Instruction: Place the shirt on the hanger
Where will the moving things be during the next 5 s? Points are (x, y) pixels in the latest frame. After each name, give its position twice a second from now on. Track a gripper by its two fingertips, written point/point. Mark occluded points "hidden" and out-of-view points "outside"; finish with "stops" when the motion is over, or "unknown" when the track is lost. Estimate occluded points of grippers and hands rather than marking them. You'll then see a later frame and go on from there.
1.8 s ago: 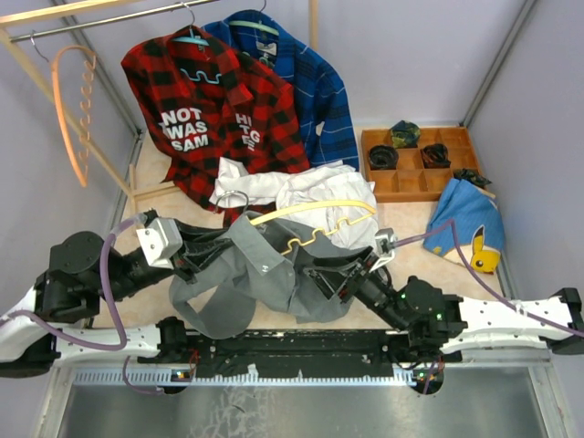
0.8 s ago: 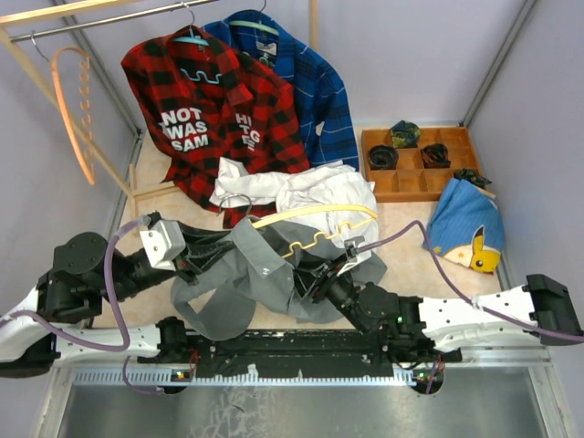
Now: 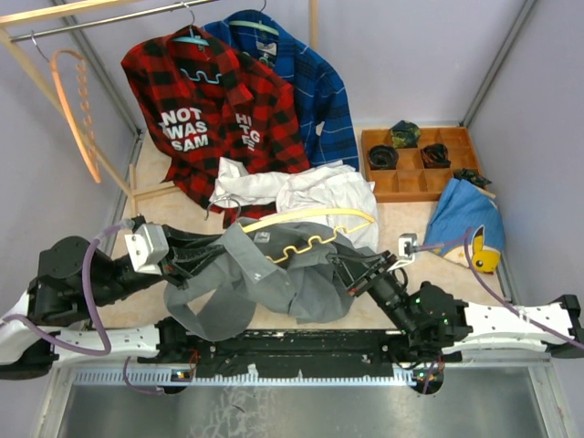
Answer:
grey button-up shirt: (265, 276) (271, 279) (275, 279) (273, 281) (275, 274) (288, 240) (309, 176) (318, 212) (314, 242) (307, 241) (303, 232)
yellow hanger: (280, 236) (287, 251) (289, 257) (284, 256) (287, 244) (294, 209) (294, 138) (309, 178) (309, 209) (297, 203) (284, 192)
robot's left gripper: (232, 240)/(233, 243) (235, 253)/(236, 256) (240, 254)/(240, 258) (236, 251)/(237, 255) (231, 243)/(232, 247) (254, 229)/(255, 232) (253, 163)/(256, 166) (261, 170)/(264, 173) (264, 223)/(266, 226) (252, 208)/(254, 211) (222, 197)/(225, 200)
robot's right gripper: (329, 253)/(329, 253) (373, 233)/(373, 233) (395, 230)/(395, 230) (388, 242)/(388, 242) (384, 241)/(384, 241) (321, 220)/(322, 220) (325, 78)/(326, 78) (339, 120)/(339, 119) (301, 223)/(301, 223) (308, 233)/(319, 216) (366, 218)/(389, 202)

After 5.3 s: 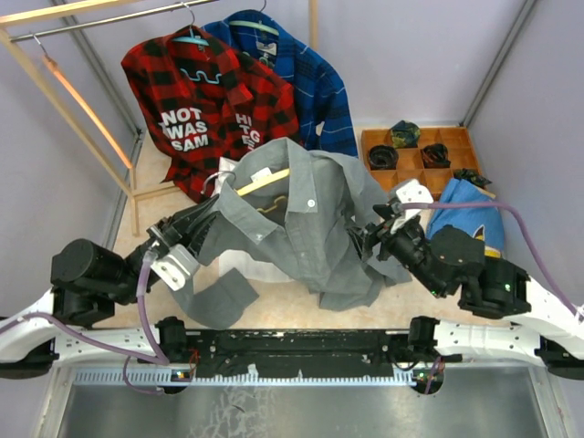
grey button-up shirt: (301, 229) (302, 227) (302, 236) (298, 254) (290, 279) (288, 290) (292, 295) (295, 298) (296, 299) (301, 297) (306, 295)
yellow hanger: (277, 190) (267, 187) (264, 194) (270, 215) (281, 248) (288, 265) (294, 273) (298, 277) (299, 279) (305, 275) (311, 270)
robot's left gripper: (223, 198)/(226, 201) (211, 193)/(214, 196) (209, 198)/(211, 202) (211, 212)/(214, 215) (237, 239)/(238, 243) (241, 247)/(242, 251) (256, 259)/(257, 262) (258, 262)/(259, 265) (262, 265)/(263, 269) (217, 238)/(226, 261) (233, 243)/(241, 268)
robot's right gripper: (346, 223)/(372, 206) (391, 186)/(392, 186) (444, 170)/(445, 170) (391, 211)/(413, 189) (335, 260)/(346, 229) (328, 272)/(331, 255) (309, 285)/(309, 273) (303, 288)/(303, 276) (299, 286)/(299, 280) (329, 277)/(330, 271) (333, 276)/(334, 271)

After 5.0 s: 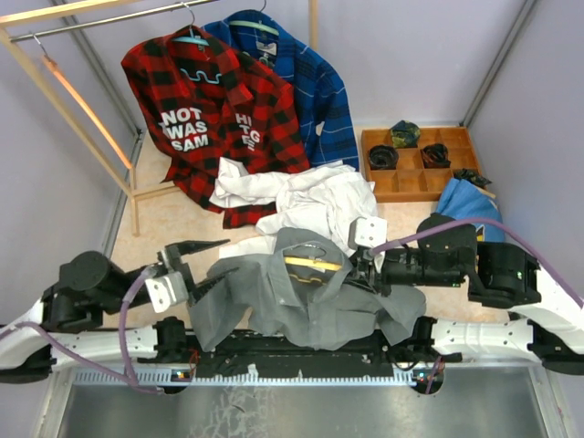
grey button-up shirt: (306, 295) (305, 295) (304, 296) (303, 276) (304, 258) (306, 232) (308, 202) (302, 200) (294, 210) (295, 212) (299, 215)
yellow hanger: (311, 270) (310, 273) (308, 276) (301, 239) (300, 208) (298, 168) (296, 126) (294, 133) (282, 150) (281, 153) (281, 160)
robot's left gripper: (232, 242)/(240, 268) (262, 258)/(264, 276) (255, 262)/(256, 265) (231, 234)/(232, 237) (246, 214)/(247, 216) (242, 182)/(243, 185) (241, 112)/(243, 115) (238, 129)/(239, 132) (223, 146)/(225, 148) (225, 149)/(226, 152) (220, 159)/(222, 162)
robot's right gripper: (334, 276)/(334, 271) (333, 282)/(333, 276) (341, 283)/(343, 260) (358, 259)/(374, 227) (332, 217)/(361, 189) (360, 174)/(394, 158) (368, 136)/(401, 123) (393, 167)/(430, 148) (370, 222)/(396, 207) (380, 199)/(388, 195) (416, 175)/(416, 175)

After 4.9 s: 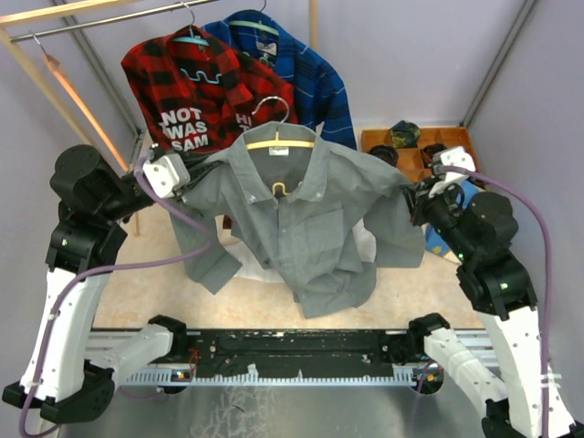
grey button-up shirt: (298, 214) (300, 220) (300, 220) (300, 223) (298, 230) (295, 244) (294, 252) (296, 251) (296, 250) (303, 251) (315, 256)
yellow hanger: (280, 158) (284, 168) (285, 168) (289, 170) (295, 179) (297, 199) (299, 210) (300, 209) (301, 206) (313, 202) (339, 202)
robot's left gripper: (221, 155)/(222, 157) (220, 161)/(222, 164) (222, 161)/(223, 164) (226, 158)/(227, 161) (234, 160)/(235, 163) (239, 184)/(240, 188) (246, 183)/(246, 186) (248, 181)/(248, 185) (248, 181)/(248, 184) (240, 174)/(248, 200) (226, 210)/(247, 218)
robot's right gripper: (402, 183)/(403, 183) (417, 188)/(418, 187) (417, 199)/(431, 195) (397, 209)/(420, 193) (392, 222)/(412, 194) (363, 236)/(374, 207) (355, 239)/(359, 222) (349, 239)/(353, 219) (350, 228)/(351, 224) (358, 228)/(360, 225) (371, 235)/(374, 233)

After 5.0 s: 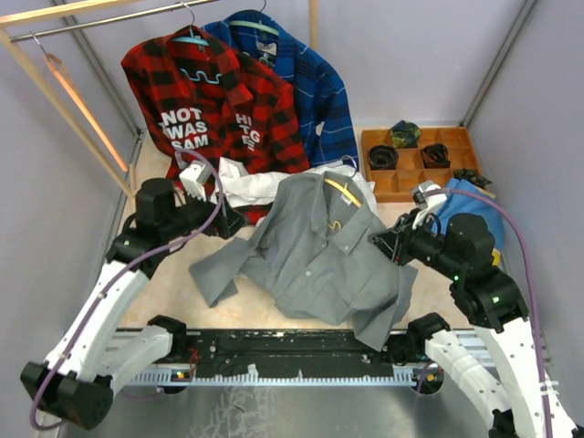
grey button-up shirt: (315, 256) (324, 257) (340, 186) (331, 138) (281, 159) (242, 173) (222, 169) (213, 161) stops
yellow hanger: (339, 202) (354, 203) (349, 102) (324, 36) (247, 67) (186, 87) (162, 68) (156, 51) (155, 53) (156, 60) (158, 62)
robot's left gripper: (226, 211)/(247, 219) (209, 234)/(237, 231) (196, 228)/(226, 227) (185, 226)/(216, 226) (174, 227)/(205, 228) (169, 232)/(199, 233) (160, 232)/(190, 231) stops
robot's right gripper: (371, 235)/(374, 233) (384, 233)/(387, 232) (400, 144)/(403, 142) (371, 75)/(374, 72) (277, 102)/(280, 99) (222, 109)/(225, 107) (192, 97)/(195, 95) (186, 82)/(190, 80) (185, 88)/(188, 86) (185, 94)/(187, 93) (182, 97)/(207, 82)

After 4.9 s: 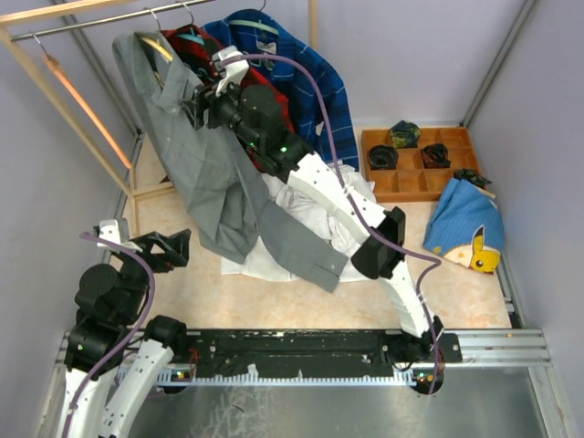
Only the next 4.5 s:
grey button-up shirt: (211, 164) (211, 164) (211, 164) (210, 164) (200, 159) (186, 153) (193, 160) stops
white shirt: (303, 221) (303, 221) (303, 221) (303, 221) (303, 221) (303, 221) (303, 221) (303, 221) (306, 221) (376, 206)
robot's left gripper: (157, 232)/(187, 229) (170, 229)/(201, 226) (163, 228)/(195, 223) (154, 230)/(187, 223) (126, 230)/(158, 221) (110, 232)/(142, 222) (144, 238)/(175, 230) (158, 236)/(187, 230) stops
robot's right gripper: (178, 102)/(199, 90) (263, 139)/(292, 118) (295, 249)/(321, 230) (266, 253)/(292, 238) (230, 233)/(230, 233) (166, 193)/(171, 190) (259, 243)/(285, 231) (300, 225)/(330, 222) (325, 228)/(325, 228) (451, 136)/(452, 136)

